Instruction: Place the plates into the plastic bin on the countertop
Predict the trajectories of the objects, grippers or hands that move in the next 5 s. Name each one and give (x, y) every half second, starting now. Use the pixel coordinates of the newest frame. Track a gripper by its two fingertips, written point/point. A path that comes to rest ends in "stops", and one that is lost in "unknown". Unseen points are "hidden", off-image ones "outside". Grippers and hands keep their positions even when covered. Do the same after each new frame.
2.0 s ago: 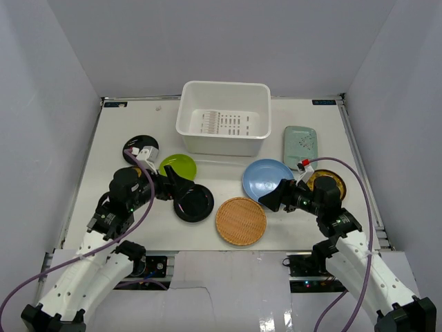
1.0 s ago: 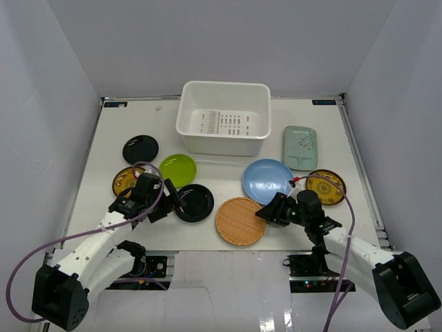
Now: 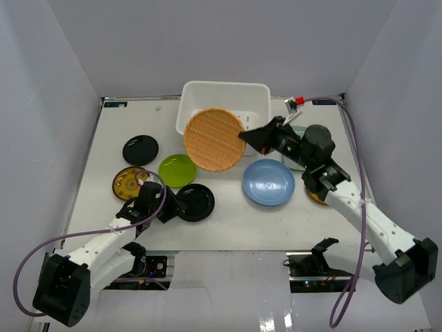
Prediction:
woven wicker plate: (215, 139) (215, 119) (221, 122) (225, 131) (225, 130) (224, 130) (224, 130) (224, 130) (224, 130) hidden hidden
black round plate: (195, 203) (196, 203) (195, 201) (203, 168) (218, 112) (226, 100) (229, 131) (229, 131) hidden (230, 129) (230, 129)
blue round plate: (269, 182) (269, 182) (269, 182) (269, 182) (269, 182) (269, 182) (269, 182) (256, 189) (237, 111) (225, 120) (221, 122)
robot's left gripper: (178, 213)/(187, 206) (179, 211)/(181, 210) (179, 210)/(179, 210) (178, 176)/(178, 176) (198, 111)/(198, 111) (209, 103)/(209, 103) (199, 109)/(217, 102) (160, 143)/(179, 135) (156, 188)/(171, 176) (161, 185)/(170, 175) (167, 174)/(167, 174)
robot's right gripper: (240, 132)/(240, 132) (230, 94)/(230, 94) (228, 114)/(238, 114) (241, 110)/(256, 110) (274, 187)/(278, 187) (271, 193)/(287, 198) (274, 195)/(288, 202) (278, 198)/(278, 198) (266, 115)/(266, 115) (242, 110)/(247, 110) (297, 119)/(309, 124)

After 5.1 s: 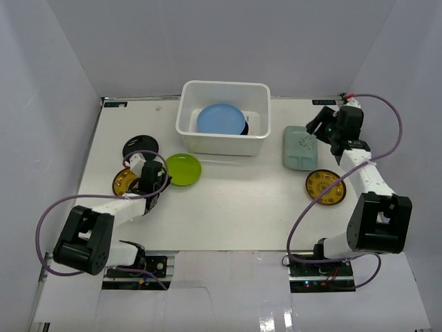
blue round plate: (221, 122) (221, 122) (221, 122) (220, 122) (217, 122) (215, 122) (214, 122) stops
lime green plate: (182, 169) (193, 145) (213, 96) (230, 109) (244, 124) (245, 123) (245, 123) (246, 120) stops
pale green rectangular plate: (300, 148) (300, 148) (299, 145) (303, 130) (292, 93) (230, 91) (221, 111) (214, 115) (211, 117) stops
black round plate: (141, 150) (141, 150) (141, 150) (141, 150) hidden (141, 150) (141, 150) (145, 146) (143, 136) (134, 115) (160, 110)
robot's left gripper: (167, 175)/(167, 175) (172, 150)/(172, 150) (196, 98)/(196, 98) (214, 104)/(215, 104) (204, 99)/(218, 92) (110, 134)/(119, 120) (119, 157)/(128, 145) (127, 151)/(131, 146) (131, 154)/(131, 154) (116, 124)/(116, 124) (149, 123)/(149, 123)
robot's right gripper: (307, 125)/(318, 131) (312, 148)/(320, 156) (308, 151)/(309, 152) (319, 135)/(319, 135) (303, 95)/(304, 95) (242, 93)/(242, 93) (233, 109)/(236, 109) (230, 96)/(244, 97) (192, 150)/(204, 146) (166, 183)/(176, 181) (148, 178)/(157, 179)

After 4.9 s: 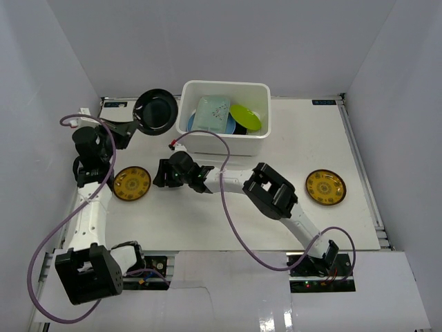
black round plate: (155, 112) (171, 104) (196, 96) (213, 108) (209, 123) hidden hidden hidden hidden hidden hidden
yellow patterned plate: (132, 183) (148, 195) (193, 171) (228, 117) (231, 101) (213, 118) (204, 125) stops
yellow patterned plate: (326, 187) (326, 187) (326, 187) (326, 187) (326, 187) (326, 187) (326, 187) (326, 187) (323, 192) (263, 118) (220, 107)
robot's left gripper: (138, 122)/(138, 122) (155, 117)/(155, 117) (177, 97)/(177, 97) (203, 111)/(203, 111) (191, 113)/(207, 107) (208, 111)/(224, 108) (270, 180)/(286, 182) (298, 189)/(311, 189) (309, 187)/(309, 187) (265, 128)/(265, 128) (196, 109)/(196, 109)
robot's right gripper: (154, 182)/(164, 181) (150, 180)/(150, 180) (206, 175)/(206, 175) (266, 110)/(266, 110) (249, 94)/(249, 94) (228, 112)/(238, 114) (309, 68)/(320, 71) (300, 115)/(308, 116) (298, 118)/(305, 118) (300, 110)/(306, 109) (283, 116)/(289, 116)

